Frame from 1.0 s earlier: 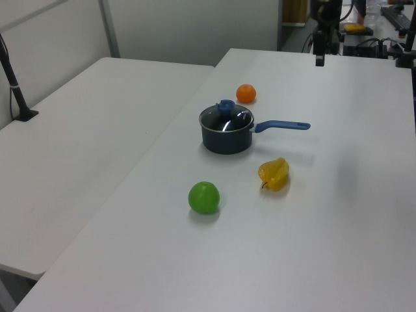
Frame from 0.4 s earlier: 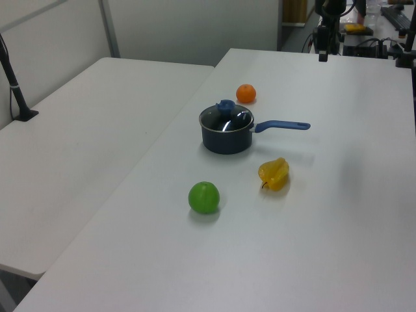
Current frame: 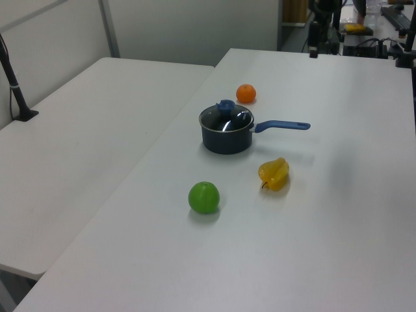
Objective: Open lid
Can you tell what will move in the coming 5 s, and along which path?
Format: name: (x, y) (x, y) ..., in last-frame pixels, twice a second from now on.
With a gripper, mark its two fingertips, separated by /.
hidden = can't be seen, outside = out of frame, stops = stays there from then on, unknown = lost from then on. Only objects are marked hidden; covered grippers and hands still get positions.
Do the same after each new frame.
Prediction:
glass lid with blue knob: (226, 116) (226, 116) (226, 116) (226, 116) (226, 116) (224, 110) (255, 90) (287, 95) (300, 116) (294, 120) (294, 120)
gripper: (323, 42)/(314, 57) (277, 48)/(263, 59) (242, 82)/(227, 94) (231, 100)/(216, 112) (229, 102)/(217, 112) (227, 96)/(216, 105) (253, 70)/(241, 78) (298, 80)/(288, 89) (301, 103)/(292, 112) (298, 106)/(288, 117) (303, 66)/(288, 79)

